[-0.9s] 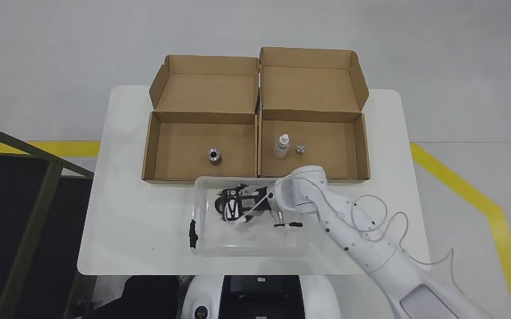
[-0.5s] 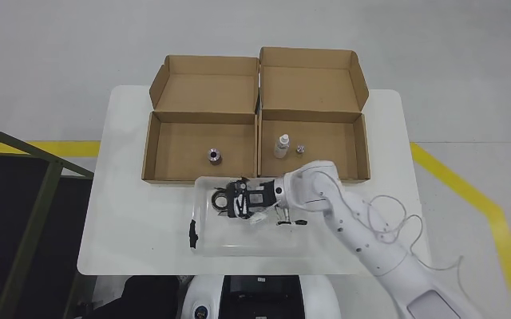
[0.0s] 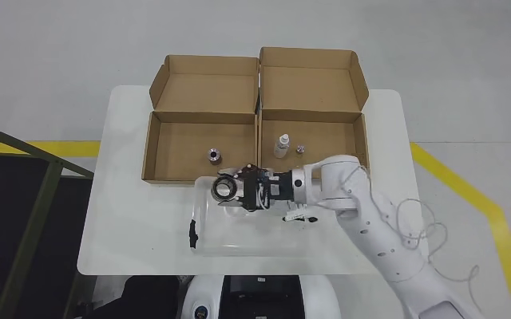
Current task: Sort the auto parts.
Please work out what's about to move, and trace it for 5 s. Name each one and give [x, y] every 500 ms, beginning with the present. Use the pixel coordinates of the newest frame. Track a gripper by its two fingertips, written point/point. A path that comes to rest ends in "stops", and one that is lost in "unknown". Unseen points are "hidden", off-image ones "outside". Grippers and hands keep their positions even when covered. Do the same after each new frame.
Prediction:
dark metal cylindrical sleeve: [224, 189] [240, 171] [260, 159] [279, 148] [283, 144] [256, 153] [237, 157] [234, 155] stops
robot's right gripper: [219, 204]/[220, 174] [232, 188]/[235, 153] [257, 170]/[264, 131] [282, 156]/[294, 116] [273, 161]/[283, 122] [246, 169]/[253, 134] [226, 172]/[231, 142] [221, 167]/[227, 142] [224, 158]/[231, 136] [224, 159]/[231, 138] [224, 162]/[230, 142]

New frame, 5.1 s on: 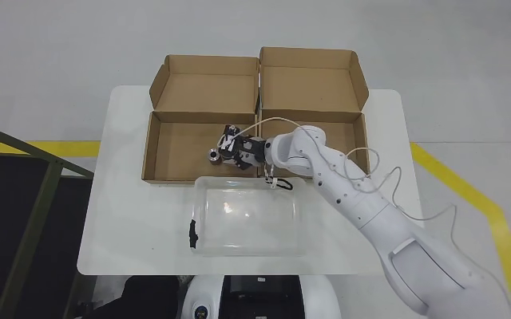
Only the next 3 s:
robot's right gripper: [224, 162]/[230, 142] [225, 163]/[231, 143] [224, 168]/[234, 132] [221, 167]/[232, 119] [249, 168]/[268, 112] [288, 178]/[314, 122] [312, 198]/[343, 148]

